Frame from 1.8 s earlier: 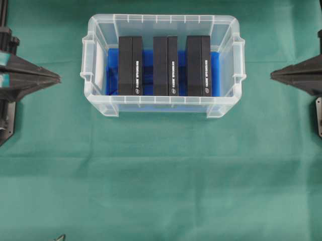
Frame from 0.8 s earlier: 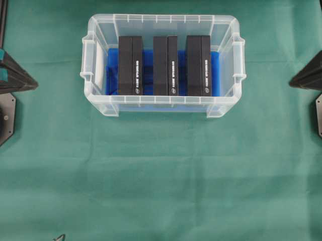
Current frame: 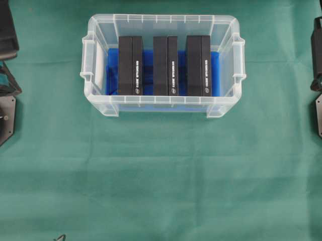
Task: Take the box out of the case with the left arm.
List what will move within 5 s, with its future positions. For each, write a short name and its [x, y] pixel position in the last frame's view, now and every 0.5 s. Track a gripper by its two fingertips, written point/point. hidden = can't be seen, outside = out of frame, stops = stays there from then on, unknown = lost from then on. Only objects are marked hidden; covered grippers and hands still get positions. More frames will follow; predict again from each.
robot's left gripper: [17, 90]/[17, 90] [3, 89]/[4, 89] [10, 73]/[11, 73] [8, 57]/[9, 57] outside/[30, 59] outside/[32, 59] [23, 53]/[63, 57] [71, 49]/[112, 54] [131, 51]/[172, 58] [150, 51]/[190, 58] [151, 52]/[191, 58]
robot's right gripper: [321, 93]/[321, 90] [321, 90]/[321, 88] [321, 90]/[321, 88] [321, 89]/[321, 87] [321, 87]/[321, 85] [321, 87]/[321, 85] [321, 87]/[321, 85] [321, 87]/[321, 85] [321, 85]/[321, 82] stops

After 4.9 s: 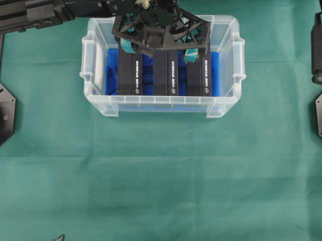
robot's left gripper: [151, 52]/[191, 59] [151, 52]/[191, 58] [151, 52]/[191, 59] [150, 54]/[190, 60] [150, 60]/[187, 65] [149, 64]/[184, 69] [148, 67]/[182, 72] [150, 67]/[182, 72] [155, 68]/[177, 71] [152, 68]/[174, 71] [153, 58]/[177, 61]

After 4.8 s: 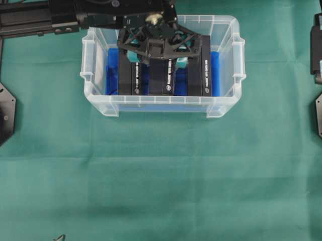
black camera box: [163, 65] [166, 60] [163, 52] [163, 52] [163, 52] [163, 52] [162, 68] [159, 109] [154, 136] [146, 152] [142, 162]
robot's left gripper: [153, 62]/[176, 66] [156, 47]/[181, 50] [150, 34]/[178, 36] [150, 34]/[178, 36] [150, 34]/[178, 36] [150, 34]/[178, 37] [151, 40]/[179, 42] [146, 86]/[176, 89] [132, 150]/[162, 153] [125, 160]/[154, 163] [124, 160]/[153, 162]

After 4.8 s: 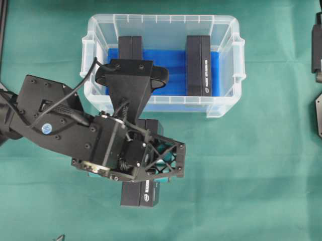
black camera box: [141, 162] [142, 162] [142, 162] [147, 163] [150, 164] [152, 164] stops
robot's left gripper: [124, 160]/[153, 162] [125, 160]/[154, 162] [125, 161]/[150, 163] [136, 166]/[158, 167] [136, 163]/[158, 165] [136, 164]/[158, 166] [129, 164]/[166, 166] [135, 165]/[172, 167] [131, 163]/[173, 166] [126, 160]/[171, 162] [87, 169]/[131, 175]

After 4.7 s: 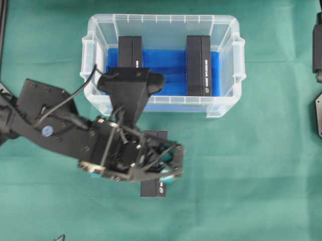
robot's left gripper: [121, 162]/[165, 165] [55, 168]/[99, 174] [26, 161]/[69, 163] [18, 98]/[59, 98] [17, 63]/[57, 64] [17, 64]/[57, 64] [44, 62]/[84, 63] [99, 55]/[140, 57] [104, 56]/[145, 60] stops

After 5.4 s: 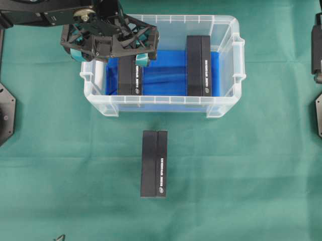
black camera box: [130, 68] [130, 68] [130, 68] [129, 68] [129, 68] [128, 68] [129, 67] [118, 63] [114, 62] stops
robot's left gripper: [102, 57]/[142, 61] [101, 59]/[139, 62] [108, 63]/[143, 65] [109, 69]/[143, 72] [115, 70]/[140, 71] [118, 71]/[139, 72] [118, 73]/[140, 74] [105, 56]/[131, 57] [97, 50]/[124, 50] stops

